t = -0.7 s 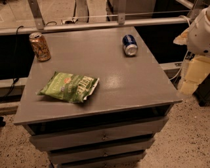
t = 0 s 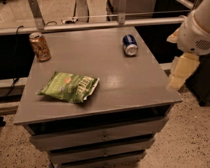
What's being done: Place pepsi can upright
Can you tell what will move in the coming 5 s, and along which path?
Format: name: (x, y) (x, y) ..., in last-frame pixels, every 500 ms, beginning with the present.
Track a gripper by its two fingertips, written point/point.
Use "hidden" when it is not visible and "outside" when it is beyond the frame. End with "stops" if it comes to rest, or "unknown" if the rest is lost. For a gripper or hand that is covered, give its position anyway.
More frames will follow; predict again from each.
blue Pepsi can: (130, 45) (130, 45) (130, 45) (130, 45) (130, 45) (130, 45) (130, 45) (130, 45) (130, 44) (131, 40) (133, 33)
robot gripper with yellow fingers: (169, 90)/(167, 40) (153, 72)/(163, 33) (138, 57)/(156, 27) (126, 46)/(150, 24) (119, 39)/(145, 24) (118, 41)/(145, 28) (116, 42)/(146, 32) (117, 44)/(144, 36) (119, 44)/(139, 38) (121, 41)/(136, 35) (122, 33)/(135, 27)

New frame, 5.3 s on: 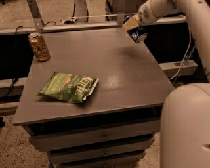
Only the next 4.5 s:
blue Pepsi can: (135, 29) (135, 32) (134, 38) (132, 45) (133, 50) (134, 54) (136, 56) (136, 57) (136, 58) (137, 57)
robot gripper with yellow fingers: (123, 28)/(135, 21) (124, 30)/(134, 20) (125, 36)/(133, 25) (124, 44)/(130, 30) (126, 51)/(131, 35) (129, 56)/(133, 39) (130, 58)/(134, 42) (131, 62)/(135, 44) (132, 66)/(136, 46) (144, 78)/(144, 43)

